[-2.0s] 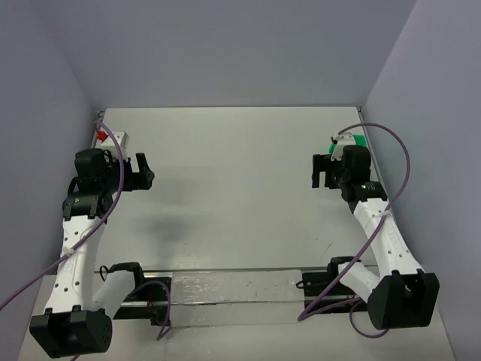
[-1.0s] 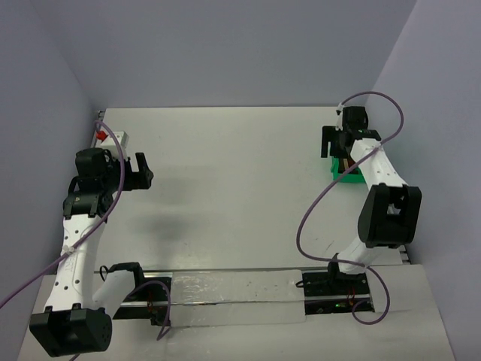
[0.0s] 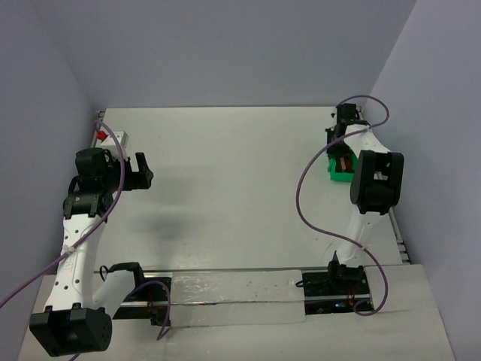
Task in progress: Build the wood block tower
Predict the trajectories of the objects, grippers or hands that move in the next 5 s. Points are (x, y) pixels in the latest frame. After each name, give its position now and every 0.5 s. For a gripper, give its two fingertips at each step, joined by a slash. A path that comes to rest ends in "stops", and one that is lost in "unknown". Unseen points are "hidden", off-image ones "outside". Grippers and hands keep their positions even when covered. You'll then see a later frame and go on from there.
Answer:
green plastic bin: (347, 157) (280, 170) (247, 193) (233, 204) (229, 211) (225, 219) (220, 220) (216, 205) (255, 162) (311, 133) (351, 136)
long light wood block: (343, 162) hidden hidden hidden hidden (248, 205) stops
dark brown arch block: (338, 165) (288, 178) hidden hidden (256, 201) stops
robot's right gripper: (330, 158)/(332, 158) (271, 172)/(273, 171) (242, 194)/(243, 194) (233, 202)/(234, 203) (232, 200)/(232, 201) (224, 208)/(225, 210) (219, 211)/(220, 213) (218, 195)/(218, 196) (257, 157)/(257, 158) (304, 130)/(307, 130) (345, 135)/(347, 135)

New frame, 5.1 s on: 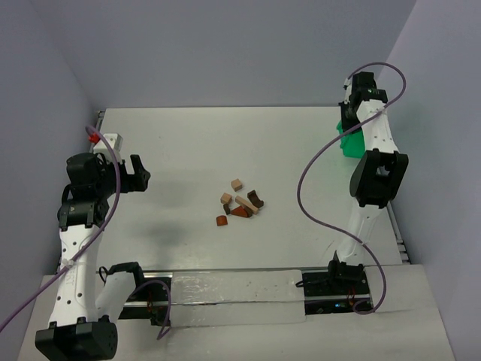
robot's right gripper: (346, 134)/(349, 134) (343, 128)/(346, 128) (340, 134)/(343, 133) (340, 134)/(342, 133) (340, 134)/(342, 134) (335, 134)/(345, 133) (327, 122)/(351, 118) (285, 133)/(297, 127) (257, 197)/(259, 195) (249, 207)/(252, 204) (246, 206)/(250, 202)

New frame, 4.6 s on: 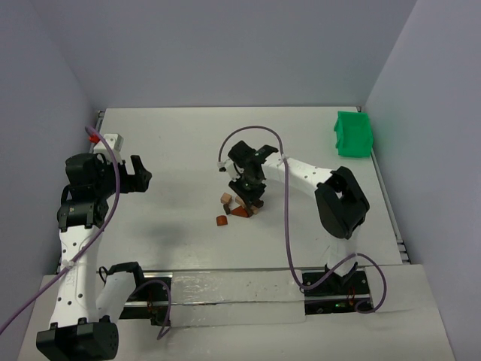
long light wood block: (247, 205) (247, 205) (247, 205) (247, 205) (241, 181) (255, 180) (243, 190) (232, 197) (238, 184) (237, 184) (235, 187)
light wood cube: hidden hidden hidden hidden (237, 184) (237, 184) (227, 188) (217, 191) stops
light wood cube: (226, 199) (226, 199) (226, 199) (226, 199) (226, 199) (226, 199) (223, 200) (220, 201) (216, 203) stops
dark brown arch block: (256, 199) (256, 199) (256, 199) (256, 199) (256, 199) (256, 199) (249, 207) (243, 214) stops
red-brown triangular block: (239, 212) (239, 212) (239, 212) (239, 212) (239, 212) (239, 212) (236, 218) (234, 224) stops
small dark brown block: (249, 211) (249, 211) (249, 211) (249, 214) (249, 214) (249, 214) (247, 217) (245, 220) stops
robot's right gripper: (249, 207)/(252, 204) (246, 206)/(250, 202) (244, 205)/(248, 200) (246, 206)/(248, 204) (240, 186)/(243, 184) (256, 177)/(259, 175) (249, 191)/(251, 189) (227, 202)/(230, 201) (235, 185)/(237, 185) stops

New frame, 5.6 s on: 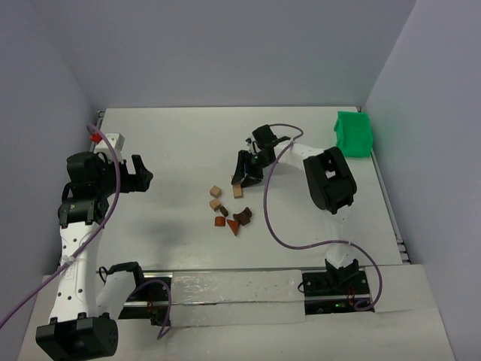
robot's left gripper: (126, 173)/(151, 174) (126, 173)/(151, 174) (126, 173)/(151, 174) (126, 173)/(151, 174) (126, 173)/(151, 174) (126, 173)/(151, 174) (126, 173)/(152, 174) (129, 172)/(154, 175) (137, 172)/(160, 178) stops
robot's right gripper: (233, 183)/(242, 187) (234, 184)/(244, 188) (234, 185)/(244, 188) (232, 187)/(242, 190) (231, 188)/(241, 191) (230, 190)/(241, 192) (243, 181)/(253, 181) (241, 180)/(252, 171) (216, 182)/(226, 167) (216, 190)/(224, 182) (211, 194)/(221, 185)

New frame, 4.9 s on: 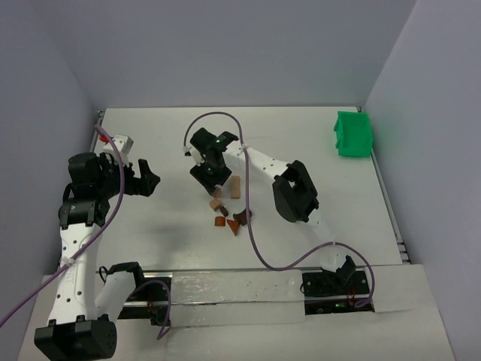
light wood cube: (216, 192) (216, 192) (218, 190) (229, 185) (237, 179) stops
robot's right gripper: (211, 194)/(221, 185) (213, 196)/(220, 189) (216, 198)/(222, 193) (224, 180)/(232, 177) (237, 180)/(245, 179) (232, 174)/(240, 174) (232, 182)/(241, 181) stops

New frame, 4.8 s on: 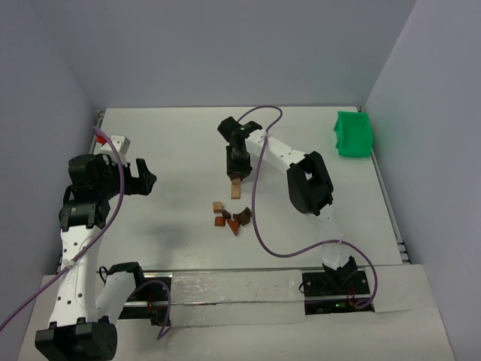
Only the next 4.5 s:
robot's right gripper: (233, 179)/(241, 179) (233, 179)/(241, 179) (233, 180)/(241, 180) (229, 180)/(243, 180) (223, 182)/(246, 183) (222, 175)/(246, 172) (214, 195)/(233, 182) (208, 205)/(221, 187) (208, 216)/(217, 197) (214, 216)/(219, 199)

